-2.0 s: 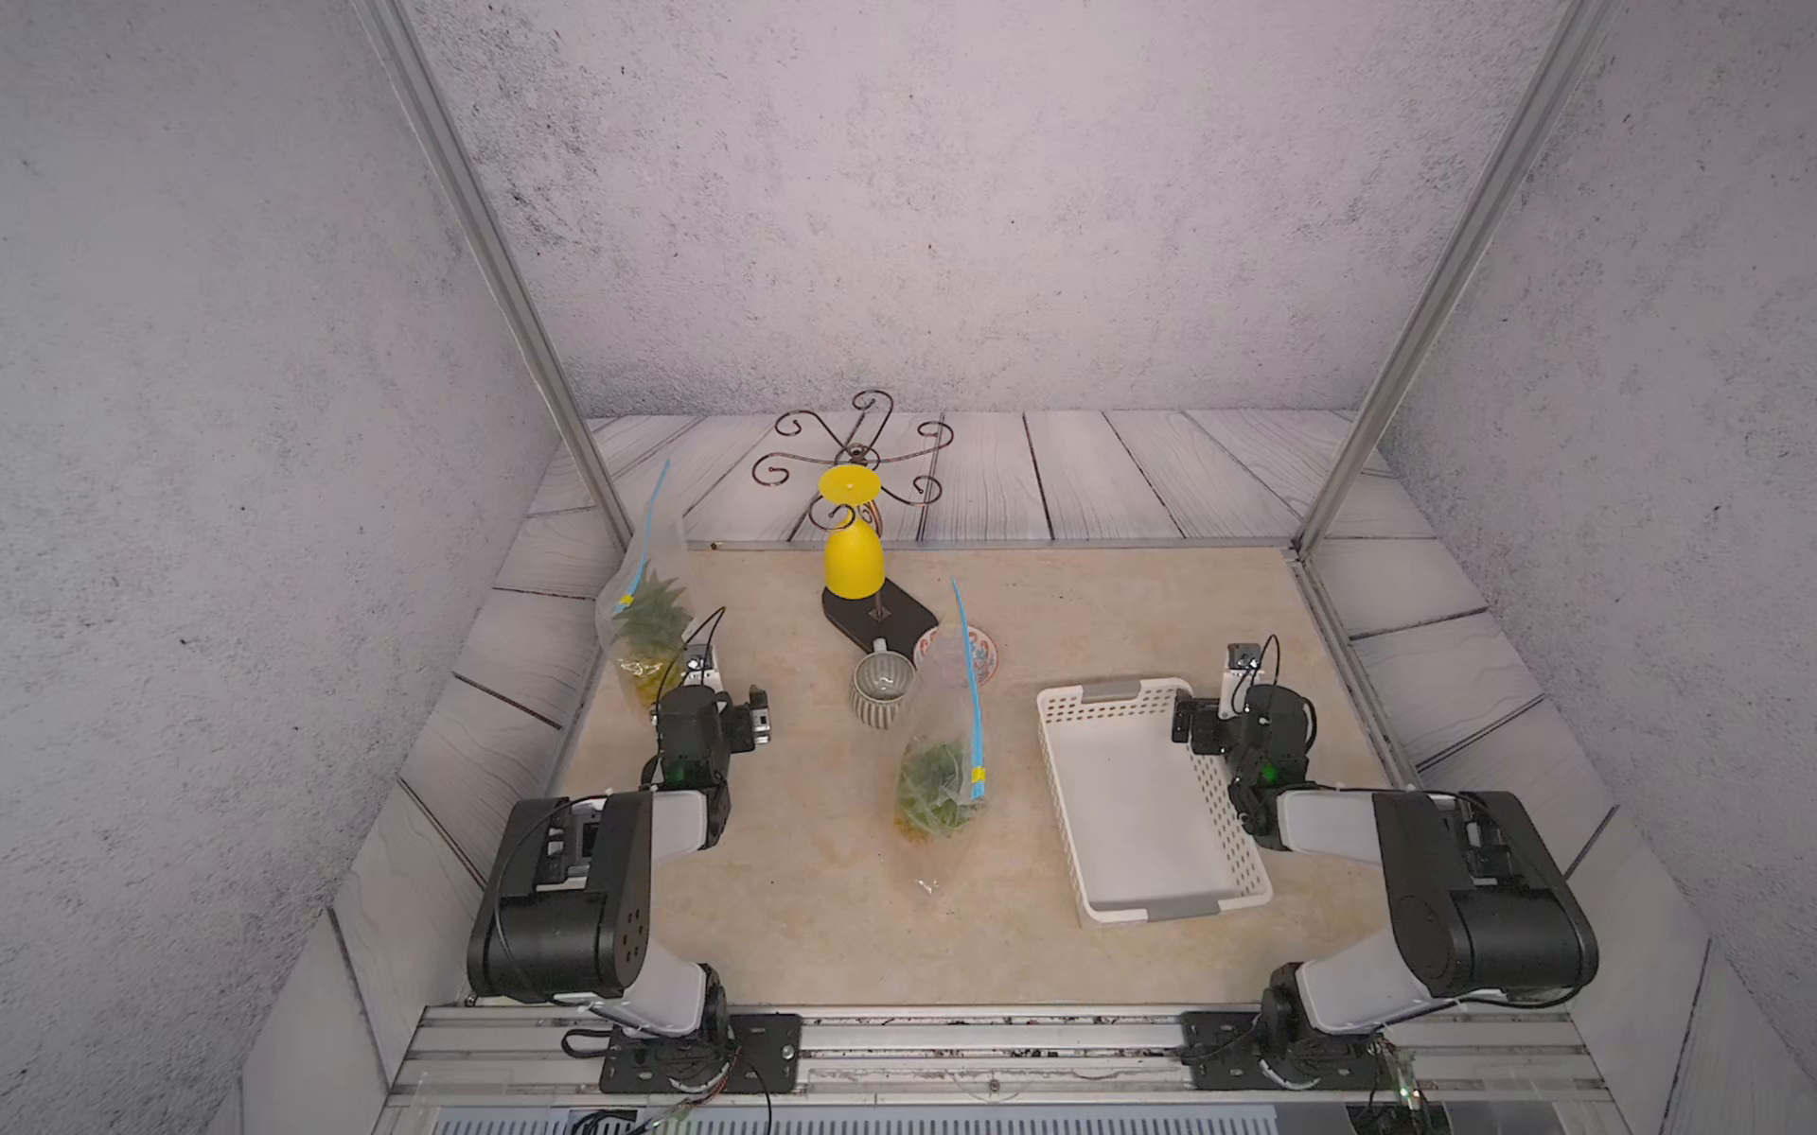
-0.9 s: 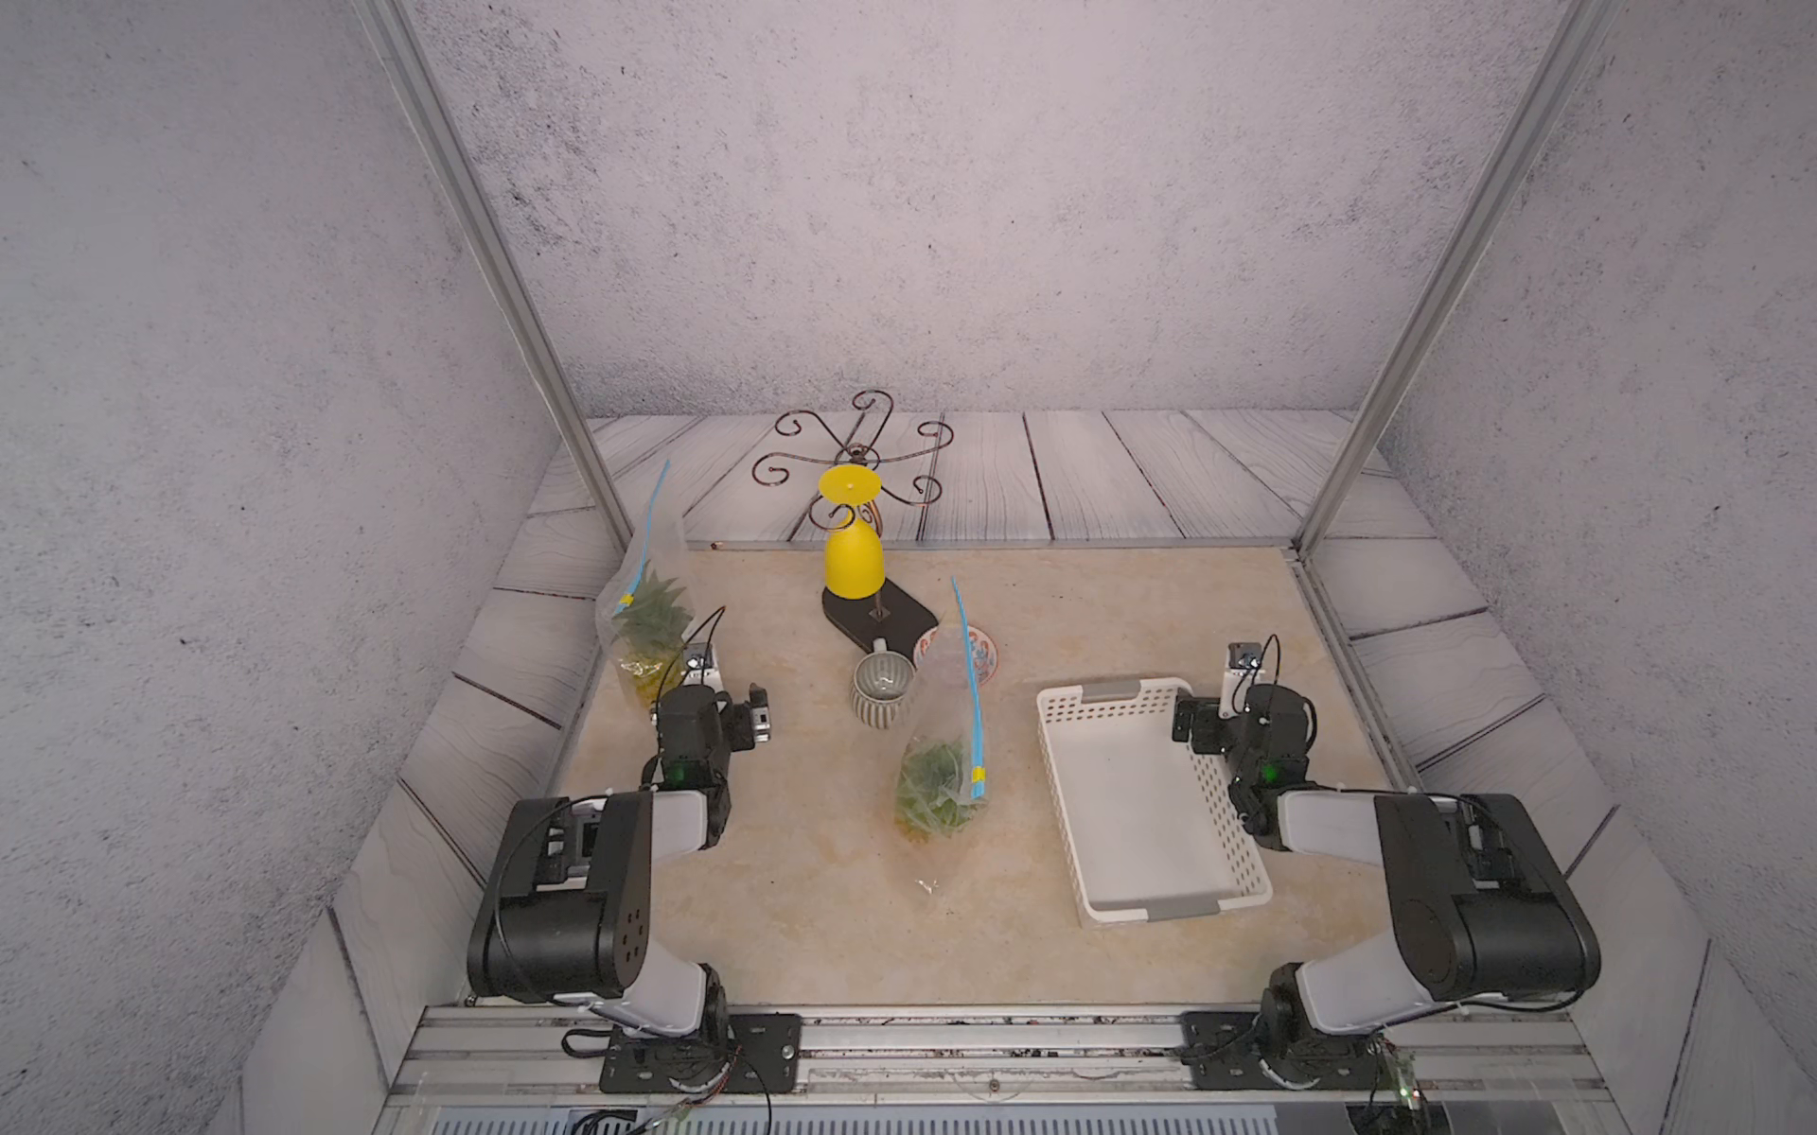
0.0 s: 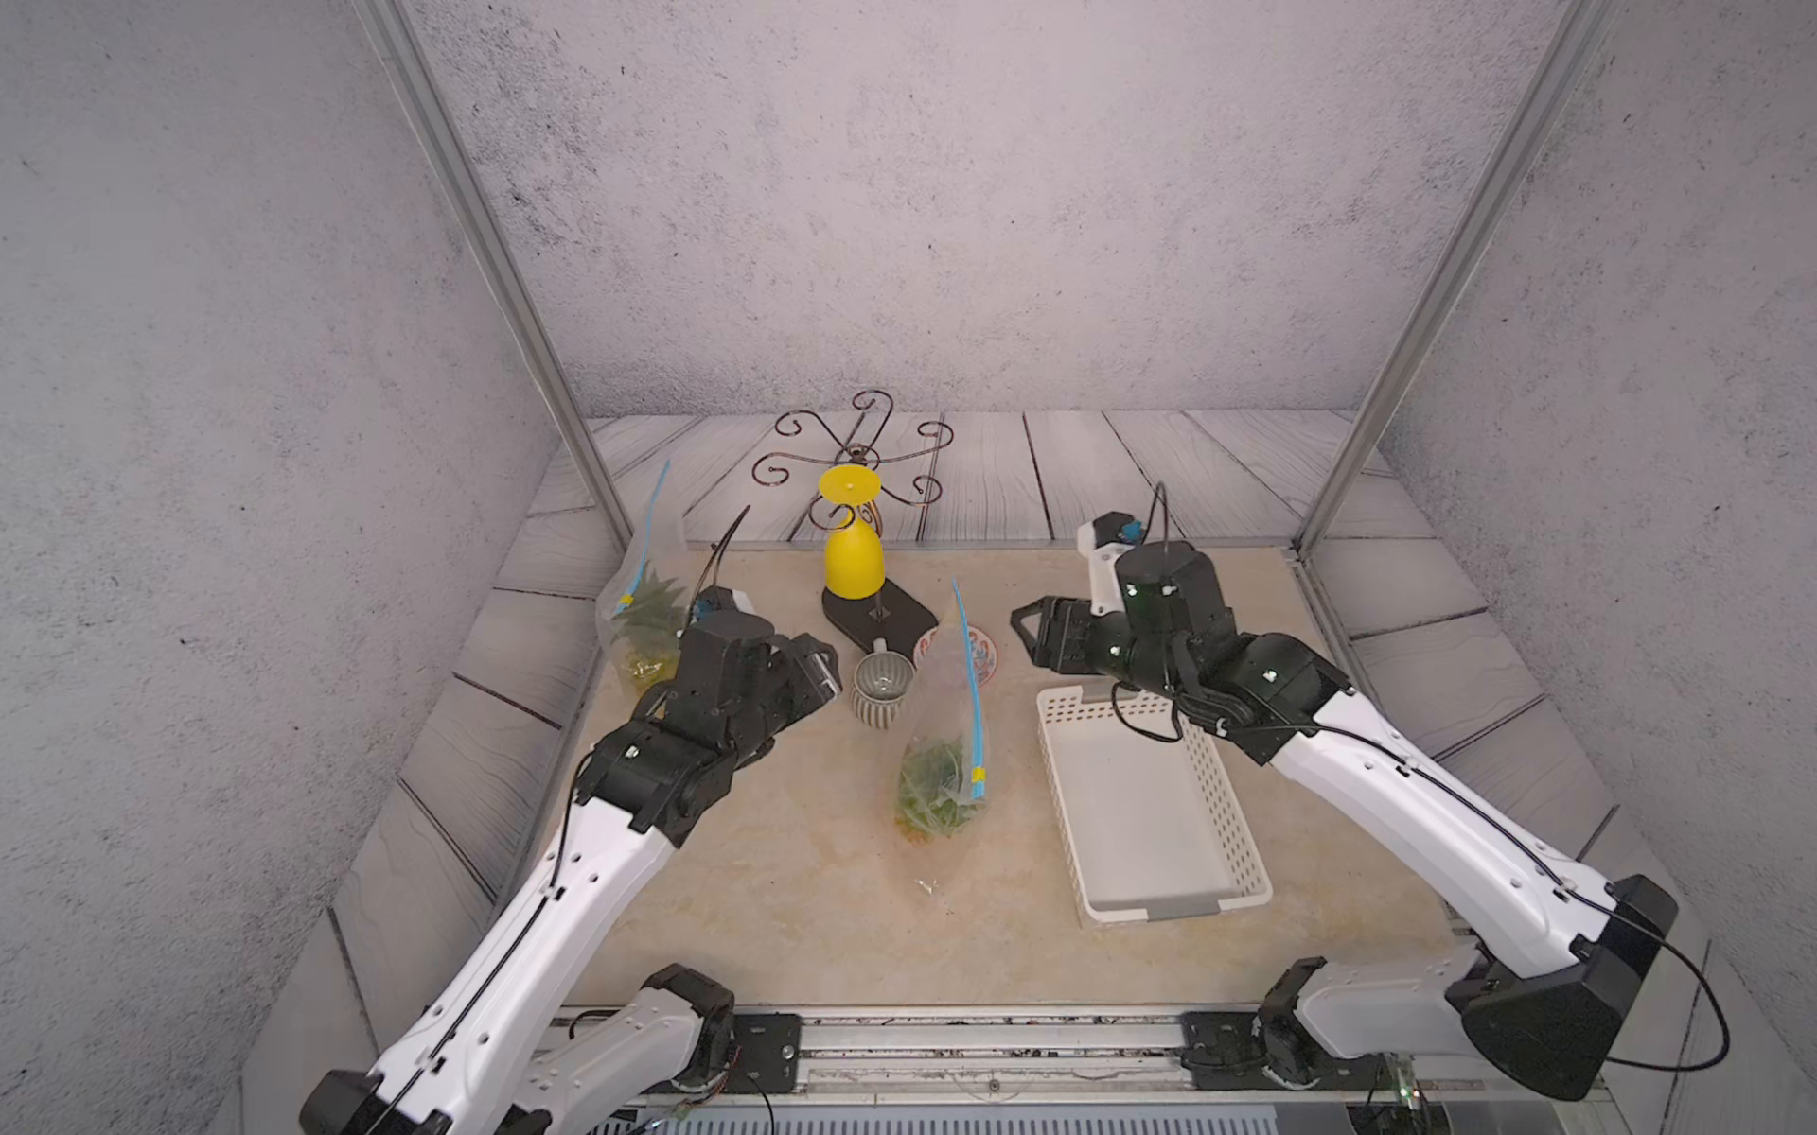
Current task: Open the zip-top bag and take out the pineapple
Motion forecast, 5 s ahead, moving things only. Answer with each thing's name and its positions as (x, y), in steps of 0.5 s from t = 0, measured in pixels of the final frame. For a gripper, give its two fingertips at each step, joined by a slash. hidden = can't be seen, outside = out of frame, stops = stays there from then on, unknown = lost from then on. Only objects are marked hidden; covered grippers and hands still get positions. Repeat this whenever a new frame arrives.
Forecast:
clear zip-top bag: (940, 760) (940, 760) (962, 755) (965, 750) (953, 761) (929, 812) (934, 772) (926, 781) stops
toy pineapple: (934, 794) (934, 794) (957, 794) (954, 787) (944, 801) (915, 845) (922, 792) (917, 803) (917, 806) (914, 801) (914, 790)
robot's left gripper: (786, 678)/(831, 650) (867, 781)/(913, 803) (928, 769)/(987, 825) (968, 757)/(1033, 831) (959, 759)/(961, 761) (865, 739)/(866, 739) (873, 722)/(875, 723) (866, 755)/(868, 756) (861, 762)/(862, 762) (846, 750)/(863, 763) (763, 758)/(785, 742)
robot's right gripper: (1018, 614)/(1063, 618) (958, 649)/(967, 650) (972, 644)/(973, 645) (974, 649)/(975, 650) (984, 656)/(985, 657) (974, 695)/(975, 696) (1009, 667)/(1041, 682) (967, 759)/(979, 695) (906, 762)/(905, 701) (901, 740)/(901, 739) (909, 719)/(909, 717)

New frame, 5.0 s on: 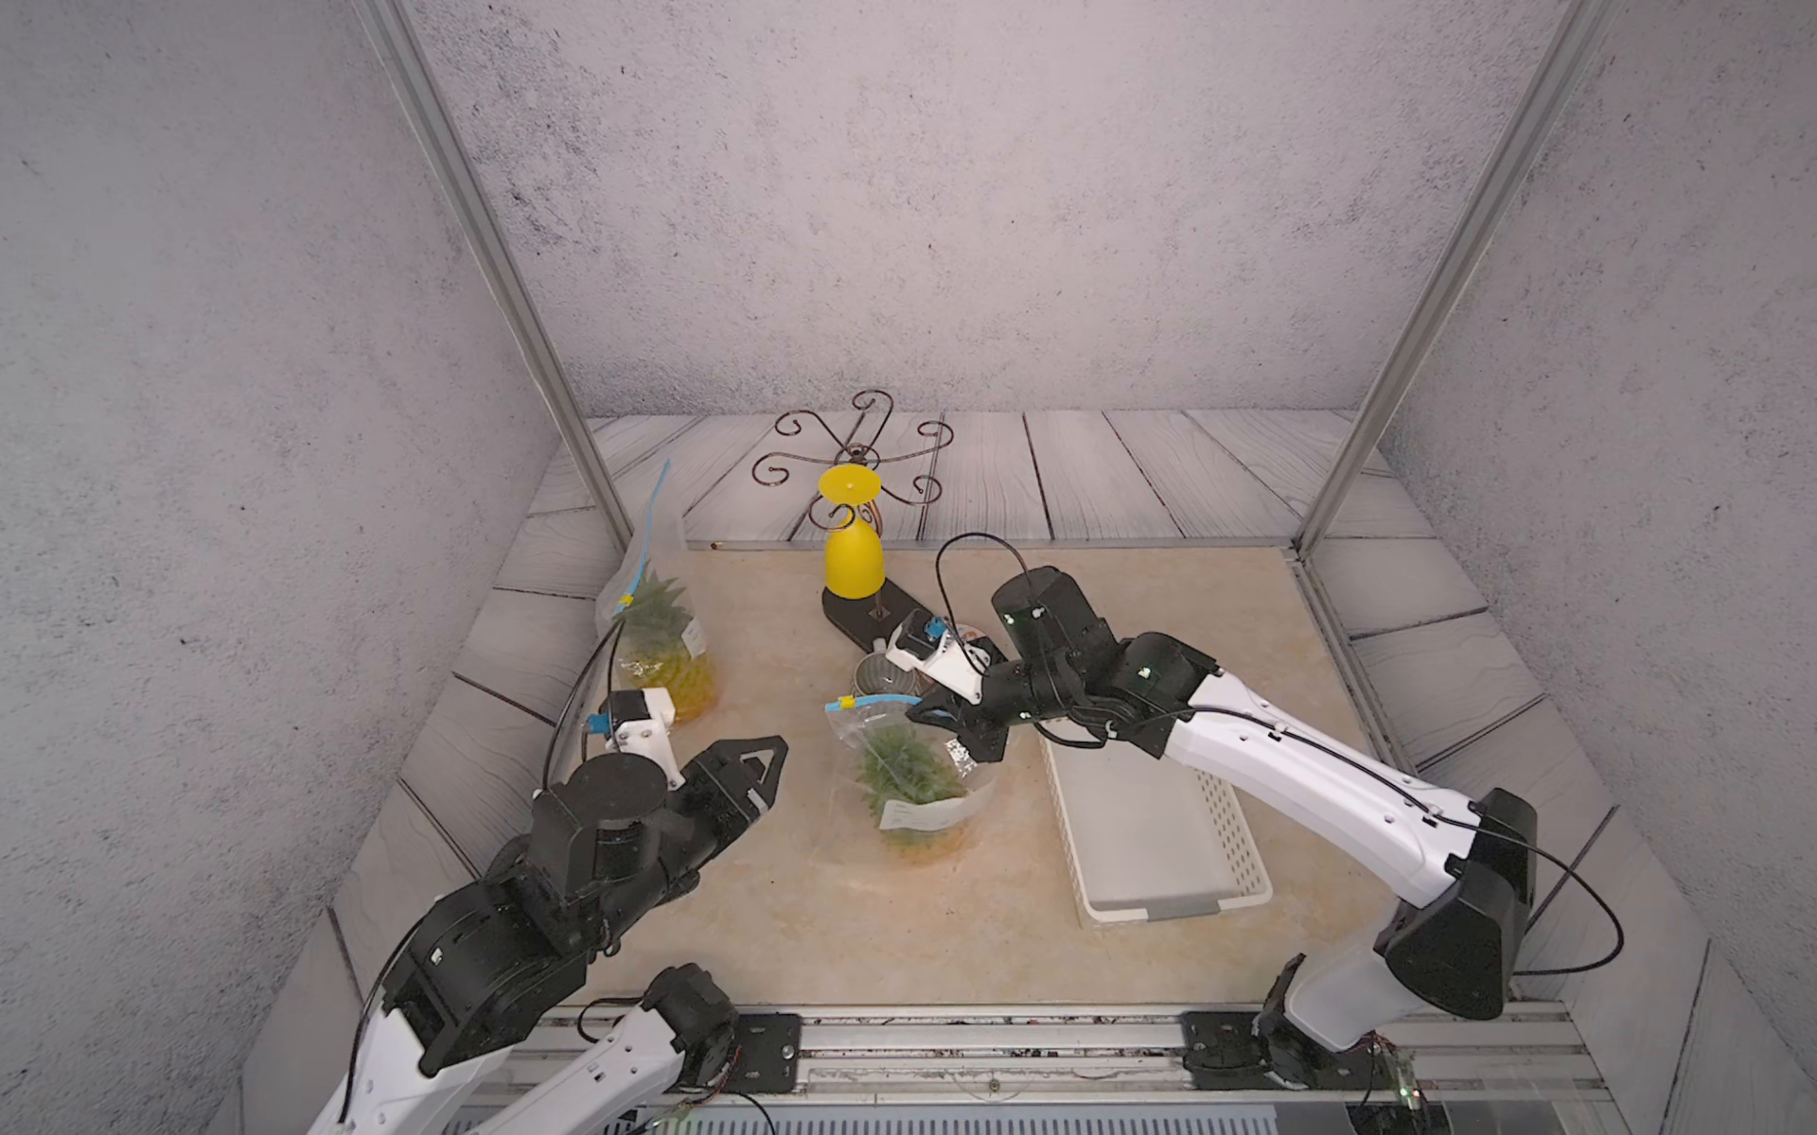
robot's left gripper: (763, 762)/(785, 742) (794, 728)/(791, 683) (813, 739)/(813, 714) (819, 739)/(819, 720) (816, 731)/(816, 729) (815, 742)/(815, 740) (817, 743)/(817, 741) (811, 740)/(811, 738) stops
robot's right gripper: (908, 717)/(908, 716) (905, 729)/(905, 727) (898, 735)/(899, 734) (897, 737)/(897, 736) (889, 765)/(896, 728) (841, 760)/(841, 725) (825, 752)/(824, 735) (825, 745)/(825, 737) (871, 745)/(872, 737) (953, 738)/(954, 731) (1025, 740)/(1026, 733)

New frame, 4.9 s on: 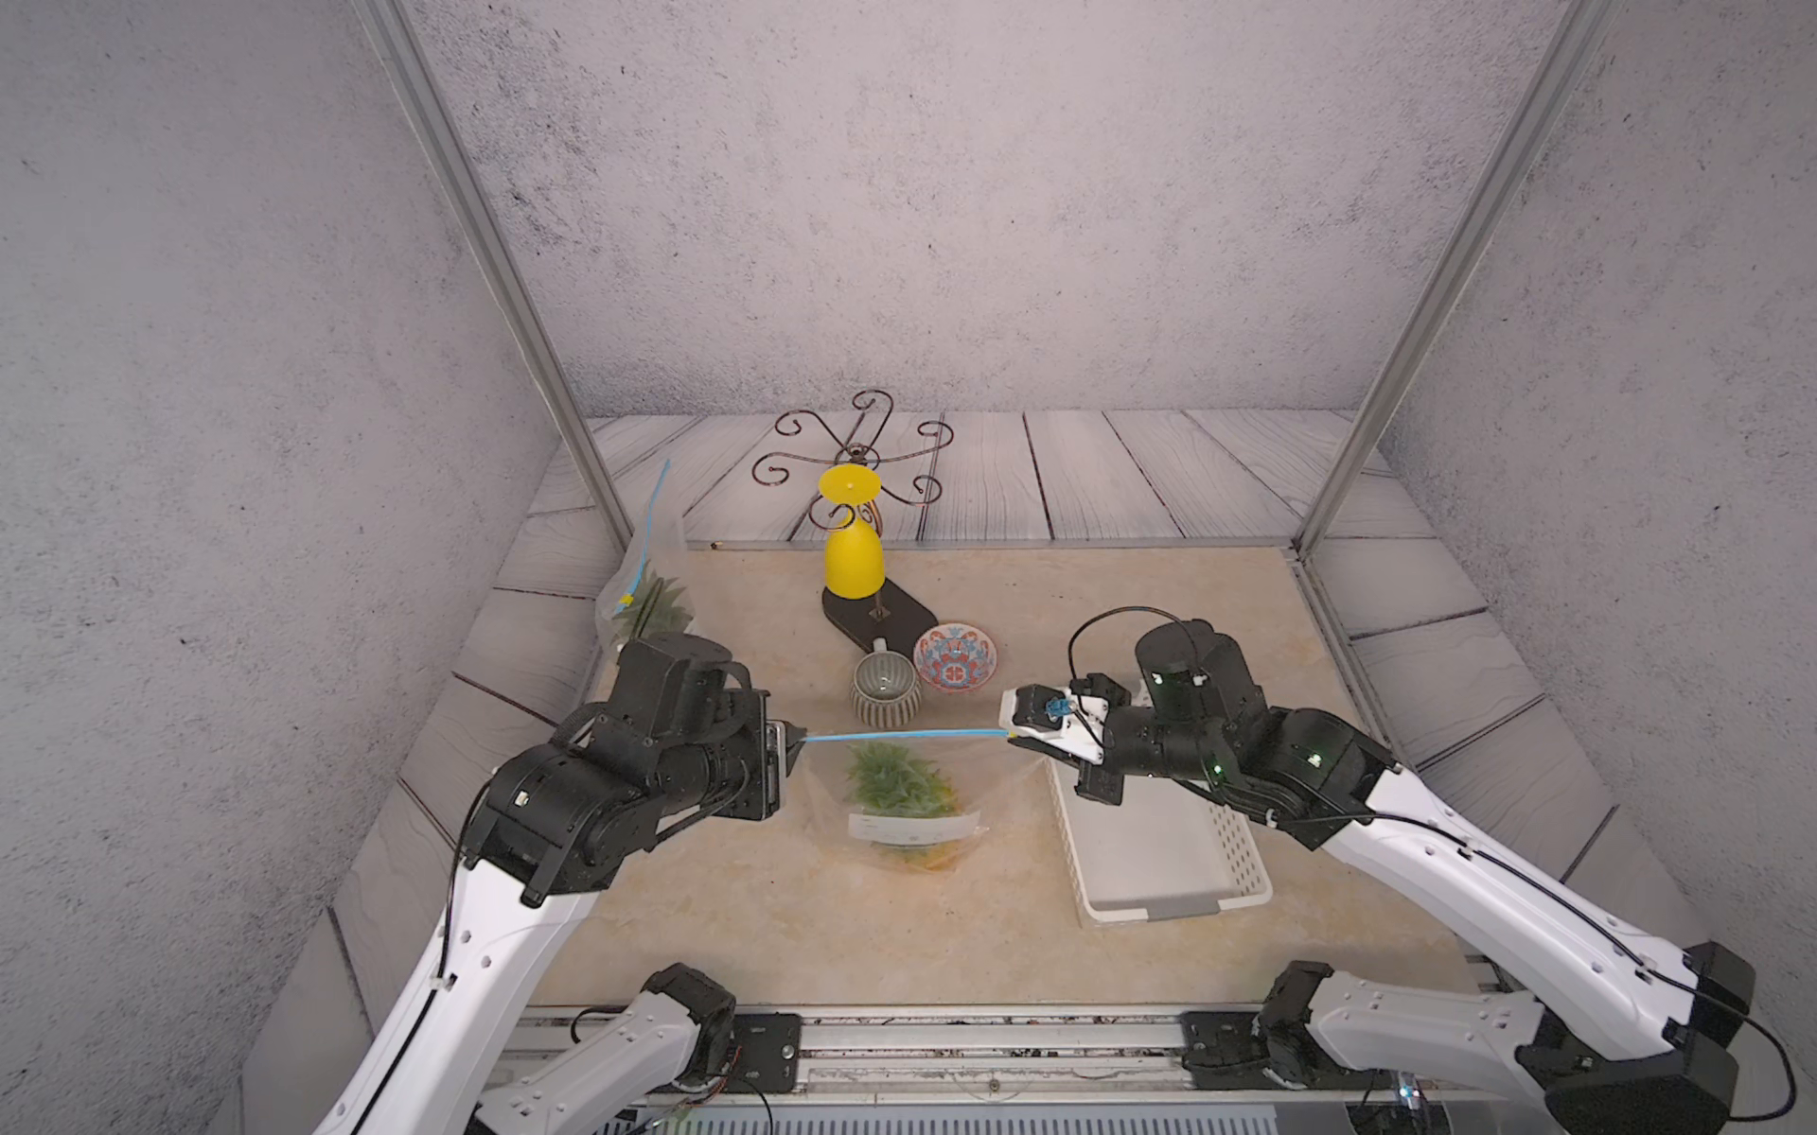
robot's left gripper: (800, 734)/(800, 732) (804, 728)/(804, 727) (806, 726)/(806, 725) (810, 719)/(810, 717) (833, 728)/(833, 712) (837, 731)/(838, 716) (839, 729)/(840, 715) (840, 728)/(841, 713) (843, 733)/(844, 705) (820, 746)/(825, 699) (810, 713)/(819, 668)
robot's right gripper: (1015, 736)/(1016, 729) (1047, 745)/(1048, 738) (1060, 745)/(1061, 738) (1063, 767)/(1073, 725) (976, 768)/(977, 766) (961, 750)/(962, 748) (962, 761)/(962, 759) (953, 750)/(953, 749) (944, 750)/(948, 734) (933, 713)/(934, 707) (916, 741)/(919, 721)

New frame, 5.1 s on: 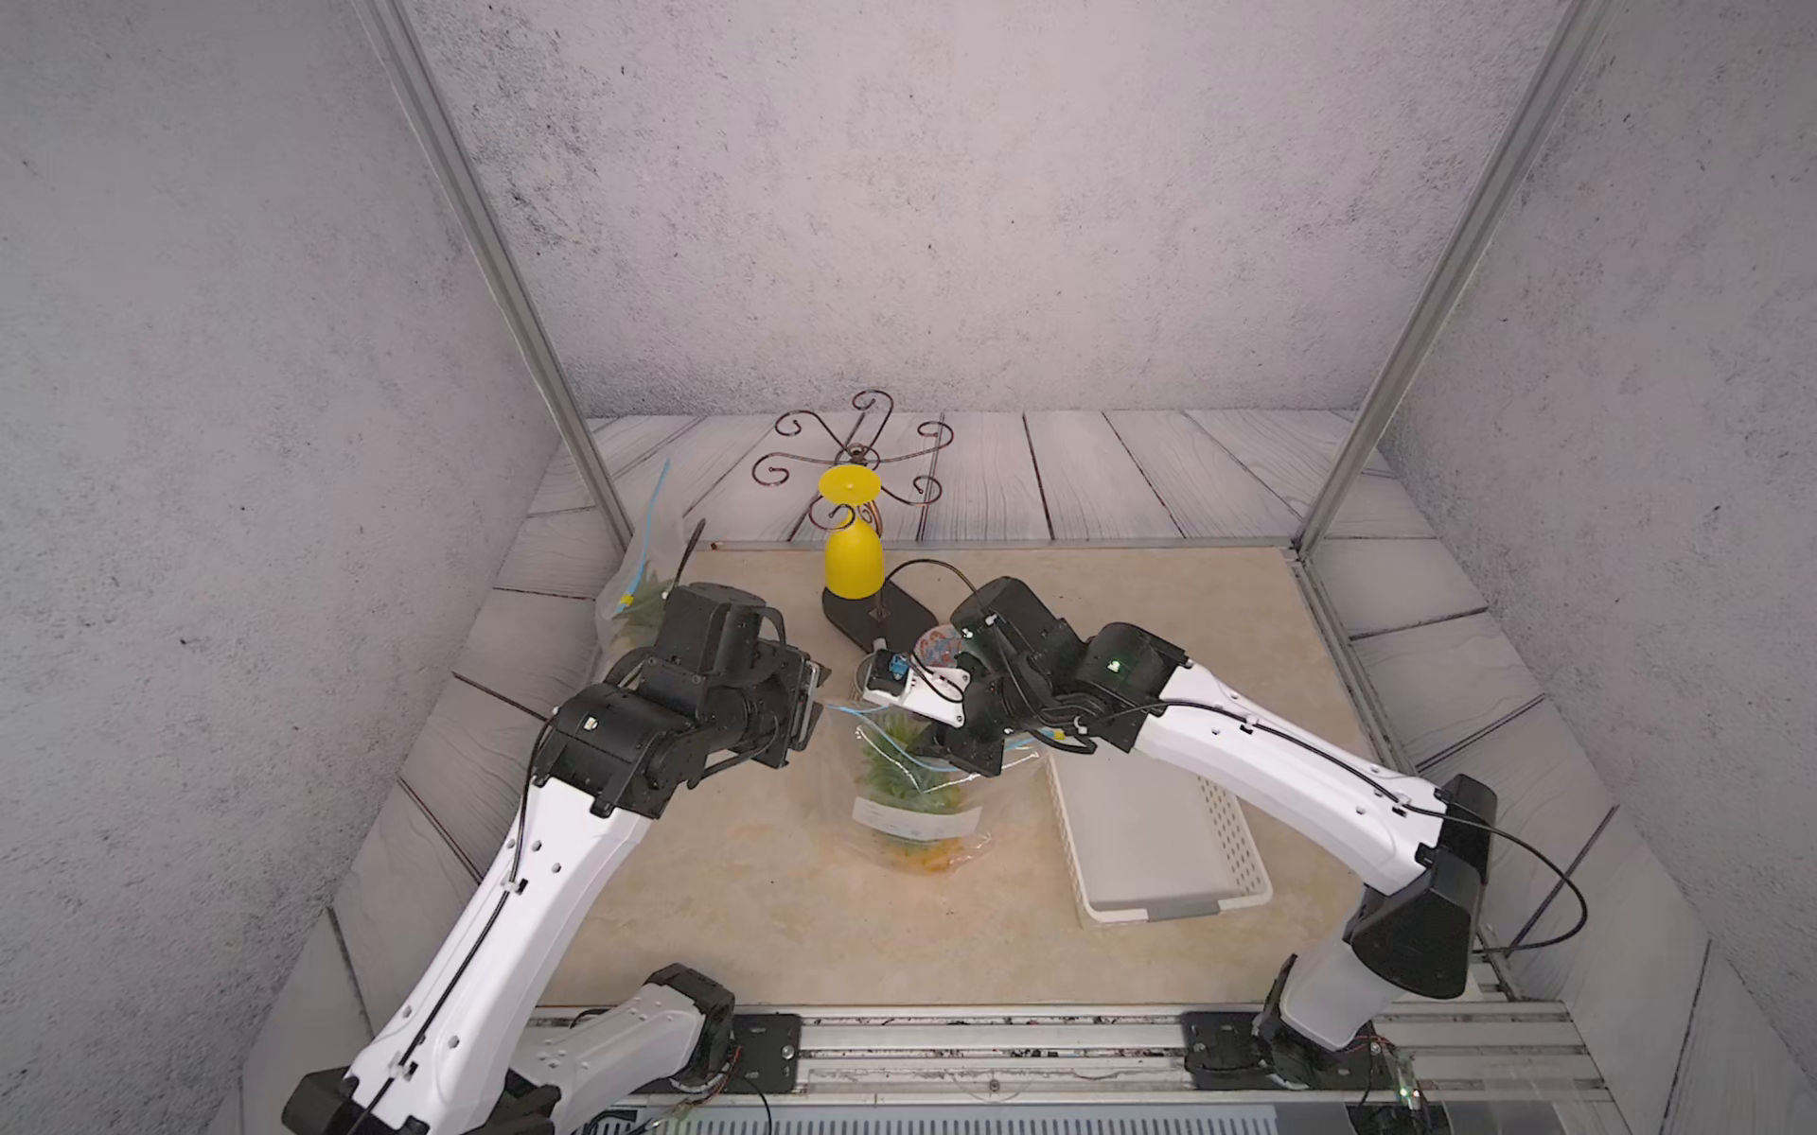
toy pineapple: (911, 797) (908, 797) (903, 803) (903, 809) (911, 803) (911, 803) (915, 776) (919, 740) (917, 728) (921, 710) (935, 669)
robot's left gripper: (818, 703)/(825, 670) (819, 711)/(824, 686) (804, 751)/(810, 722) (829, 777)/(830, 772) (857, 763)/(857, 762) (849, 772)/(849, 770) (801, 820)/(809, 772) (833, 832)/(829, 770) (857, 797)/(856, 787) (835, 807)/(835, 806) (818, 820)/(818, 818)
robot's right gripper: (911, 750)/(917, 720) (895, 767)/(909, 716) (882, 795)/(905, 733) (869, 801)/(897, 736) (873, 805)/(903, 739) (875, 786)/(890, 755) (903, 759)/(910, 746) (905, 717)/(913, 705) (912, 709)/(920, 697) (918, 674)/(926, 661) (939, 627)/(948, 615)

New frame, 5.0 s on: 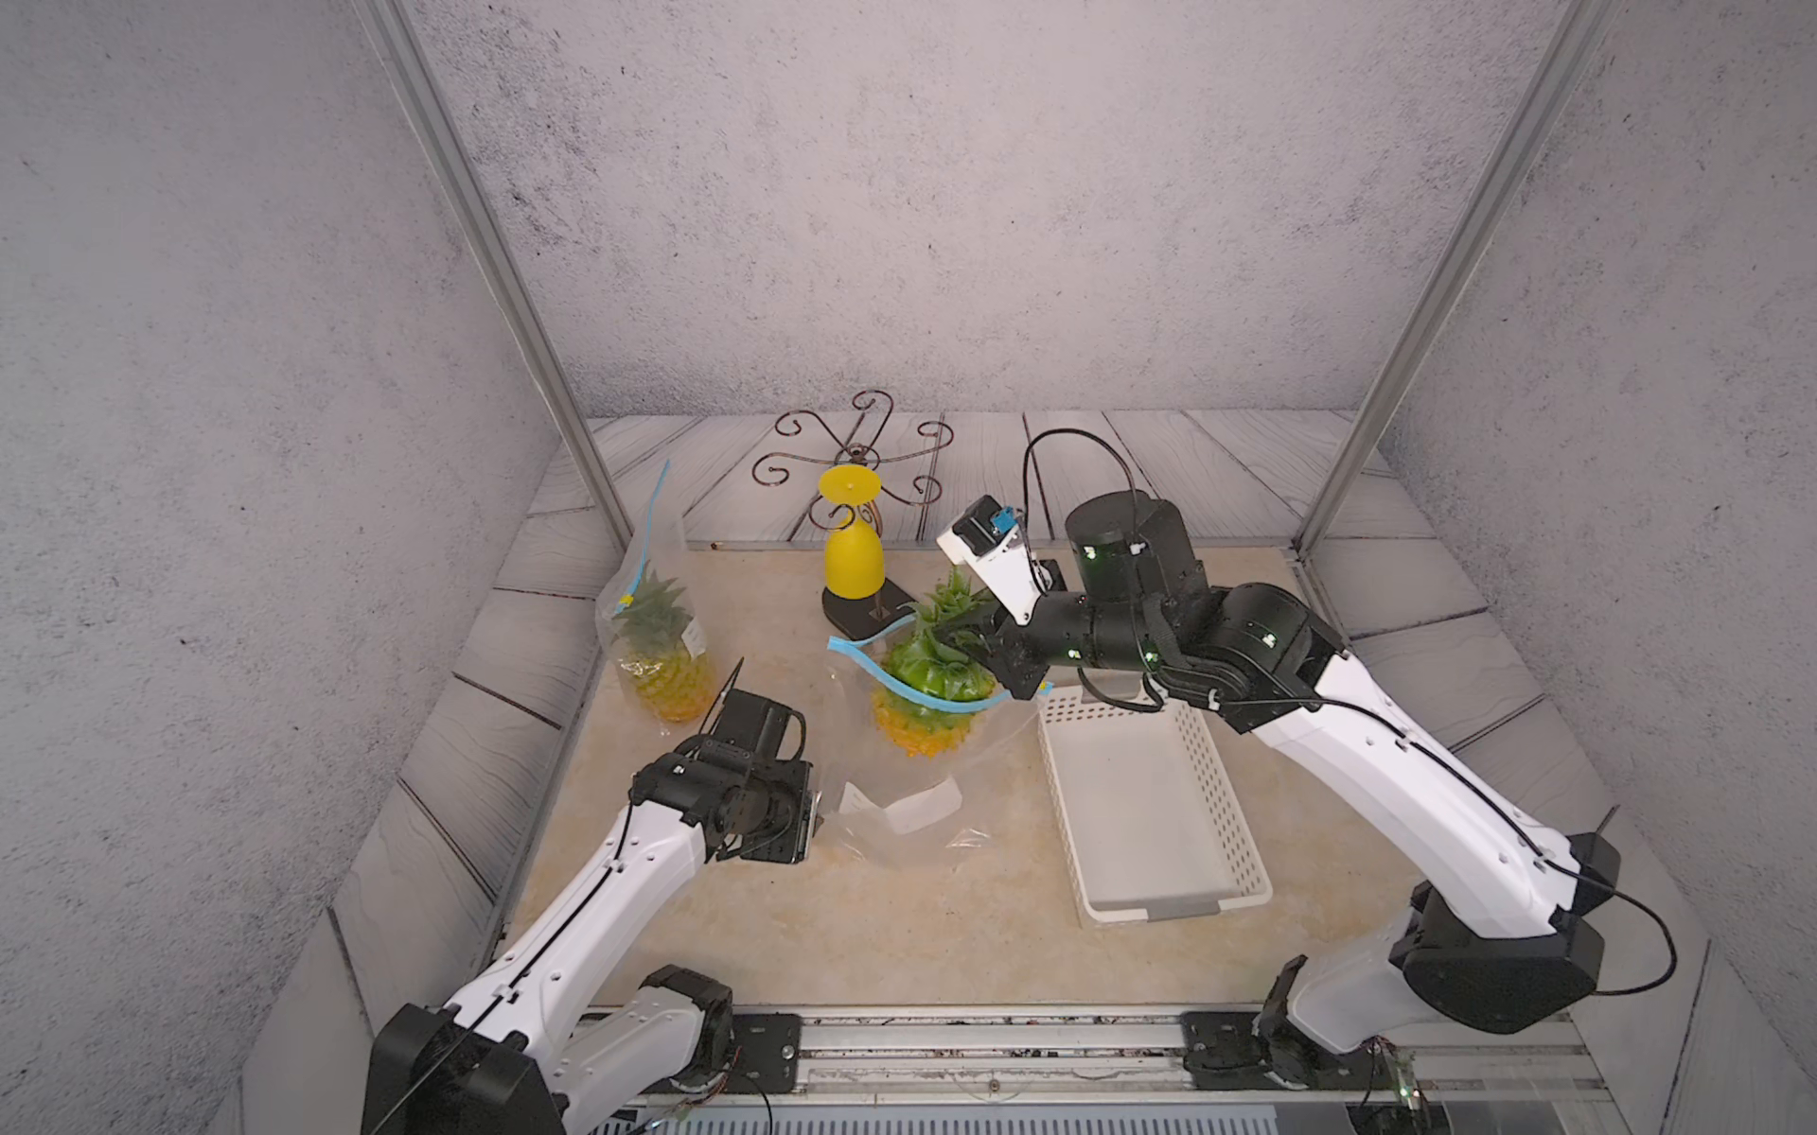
clear zip-top bag: (923, 755) (917, 734) (897, 726) (881, 745) (891, 770) (849, 875) (873, 822) (872, 807) (864, 814) (953, 680) (1027, 585)
toy pineapple: (934, 672) (943, 628) (948, 610) (951, 645) (985, 636) (1136, 689) (1136, 727) stops
robot's left gripper: (820, 819)/(820, 817) (812, 799)/(813, 798) (781, 765)/(781, 763) (738, 754)/(739, 753) (745, 765)/(745, 764) (757, 759)/(758, 759) (778, 707)/(779, 705) (787, 679)/(788, 678) (788, 672)/(789, 671) (757, 663)/(780, 621) (627, 595)/(659, 539)
robot's right gripper: (937, 630)/(946, 618) (952, 579)/(963, 569) (957, 568)/(970, 561) (947, 621)/(959, 611) (996, 602)/(1009, 593) (1144, 633)/(1159, 631) (1121, 664)/(1172, 667) (1016, 694)/(1053, 663) (953, 733)/(978, 717) (975, 678)/(976, 678) (1157, 494)/(1157, 495)

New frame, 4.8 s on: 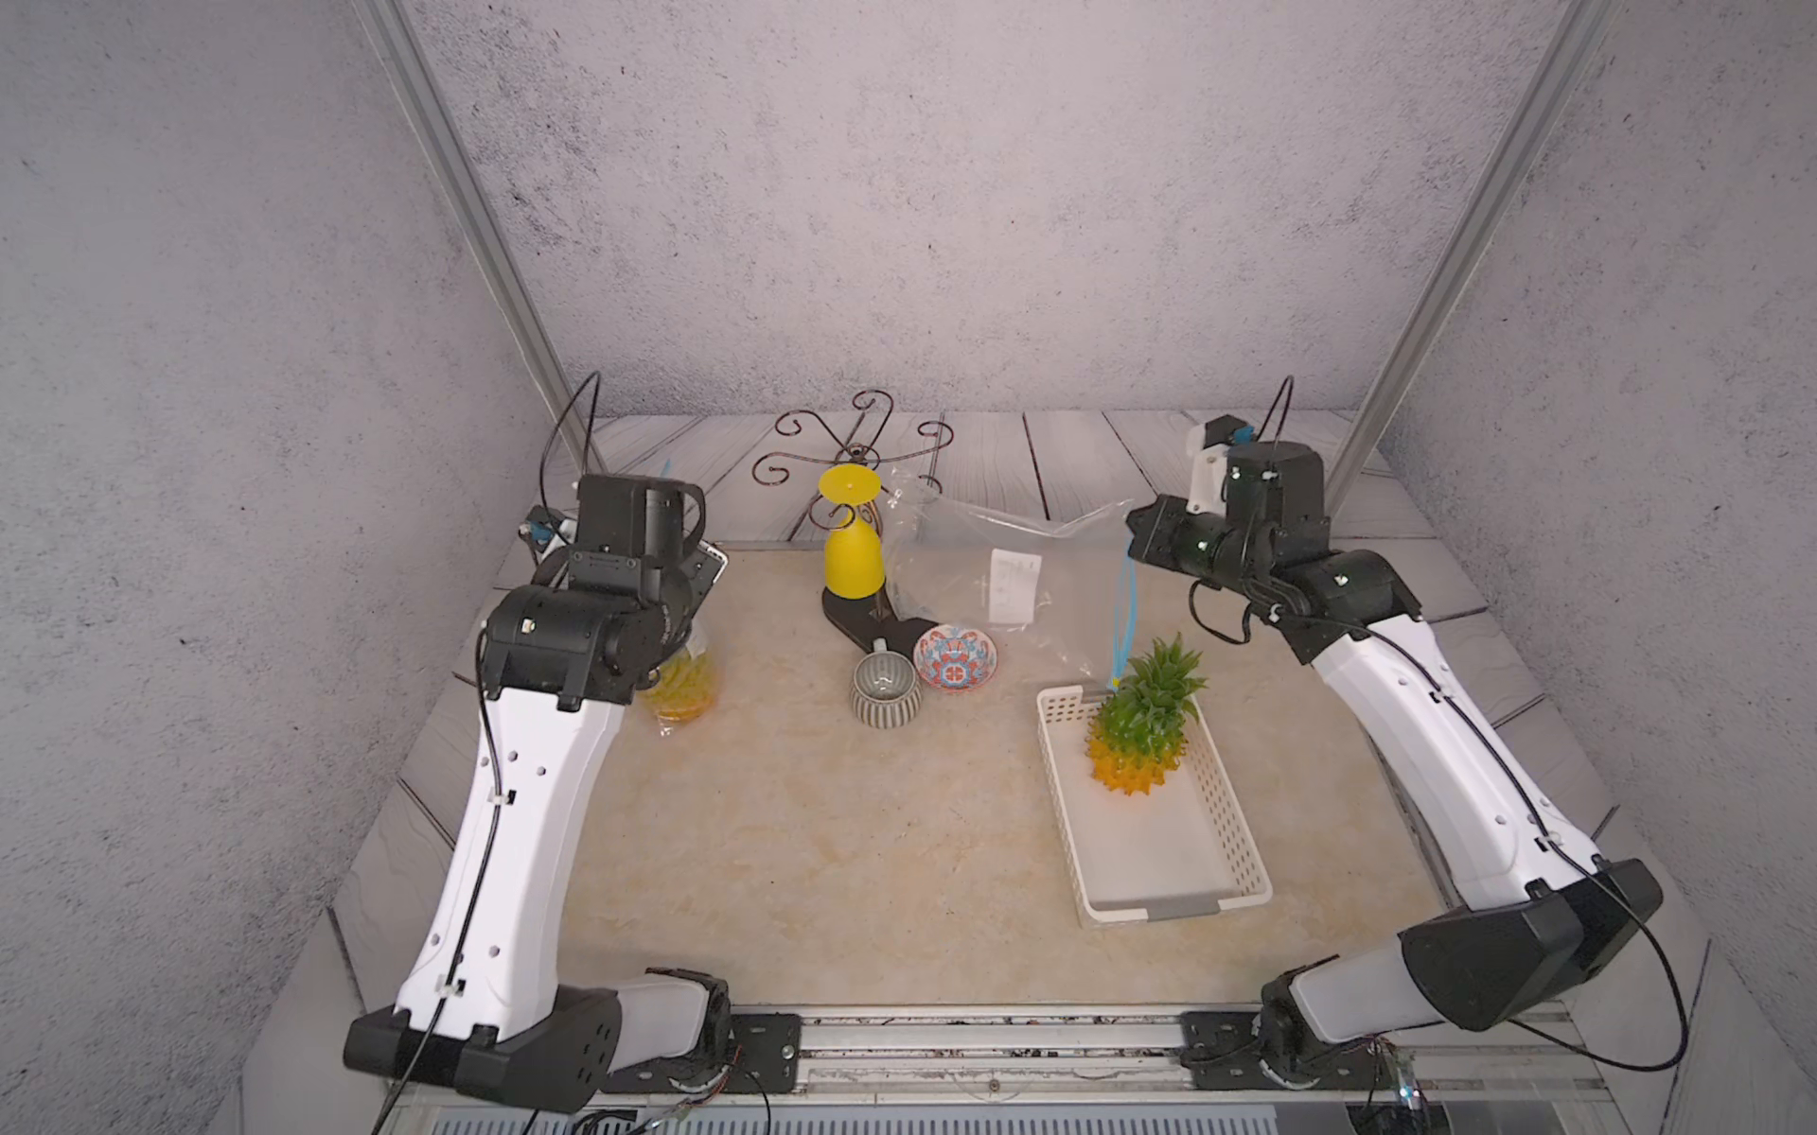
clear zip-top bag: (1016, 585) (1048, 585) (1090, 596) stops
clear zip-top bag: (653, 610) (653, 610) (653, 610) (656, 613) (665, 643) (704, 668) (787, 702) (842, 743) (856, 746) (872, 746) (902, 751)
toy pineapple: (664, 655) (664, 655) (664, 655) (667, 658) (657, 681) (682, 702) (765, 731) (831, 767) (847, 768) (857, 775) (890, 789)
robot's left gripper: (659, 604)/(693, 550) (591, 595)/(598, 539) (639, 600)/(602, 539) (650, 598)/(612, 550) (627, 582)/(624, 578) (641, 600)/(639, 594) (752, 626)/(753, 619) (832, 674)/(834, 668) (840, 664)/(841, 657) (838, 665)/(840, 654) (815, 672)/(822, 632)
robot's right gripper: (1125, 520)/(1127, 520) (1121, 492)/(1142, 512) (1121, 483)/(1156, 507) (1098, 488)/(1135, 508) (1084, 488)/(1118, 502) (978, 542)/(1021, 533) (889, 603)/(916, 541) (890, 752)/(913, 692) (907, 710)/(934, 639) (908, 685)/(909, 684) (947, 700)/(948, 699)

